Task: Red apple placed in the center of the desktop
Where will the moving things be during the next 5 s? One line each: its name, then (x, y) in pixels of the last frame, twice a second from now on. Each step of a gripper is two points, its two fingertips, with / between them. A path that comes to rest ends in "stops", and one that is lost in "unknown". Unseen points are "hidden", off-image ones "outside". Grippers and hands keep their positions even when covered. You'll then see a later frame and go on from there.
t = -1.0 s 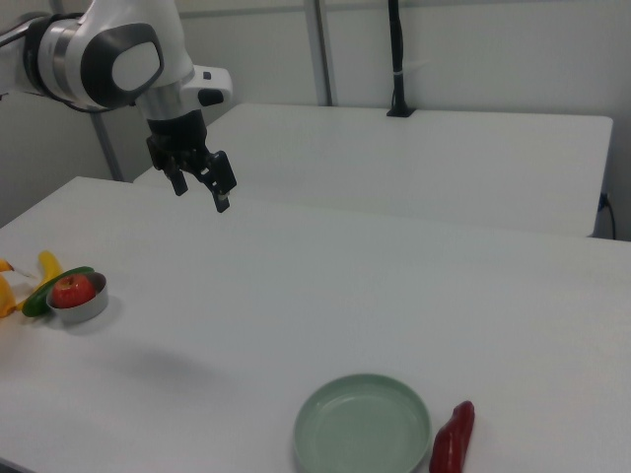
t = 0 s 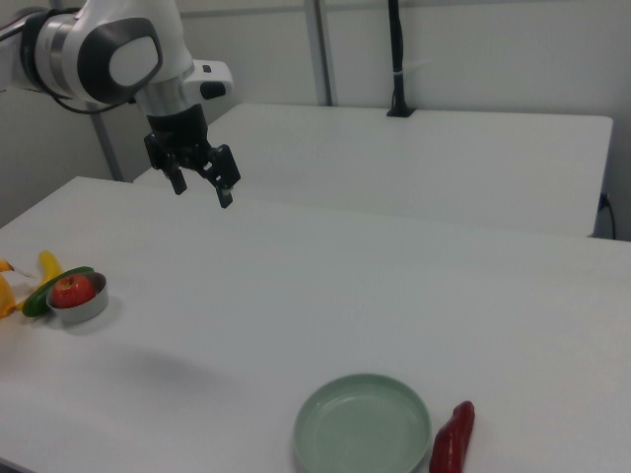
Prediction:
red apple: (74, 295) (74, 295) (74, 295) (74, 295) (74, 295) (74, 295) (74, 295) (75, 295) (86, 293) (119, 288) (152, 283)
gripper: (227, 204)/(186, 193) (226, 210)/(184, 198) (166, 214)/(124, 206) (130, 234)/(93, 225) (94, 255)/(55, 248) (87, 280)/(48, 277) (91, 288)/(51, 285) (90, 291)/(60, 290) (88, 280)/(59, 279) (88, 233)/(58, 231) (163, 250)/(135, 247)

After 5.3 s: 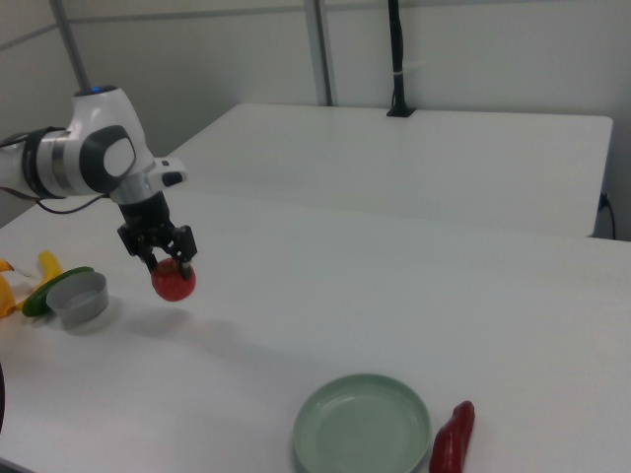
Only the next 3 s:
red apple: (174, 280) (196, 298) (208, 308) stops
gripper: (189, 277)/(160, 274) (219, 301)/(190, 297) (223, 305)/(195, 301) (227, 300)/(190, 296) (222, 256)/(184, 252) (194, 206)/(154, 197) (224, 203)/(184, 191)

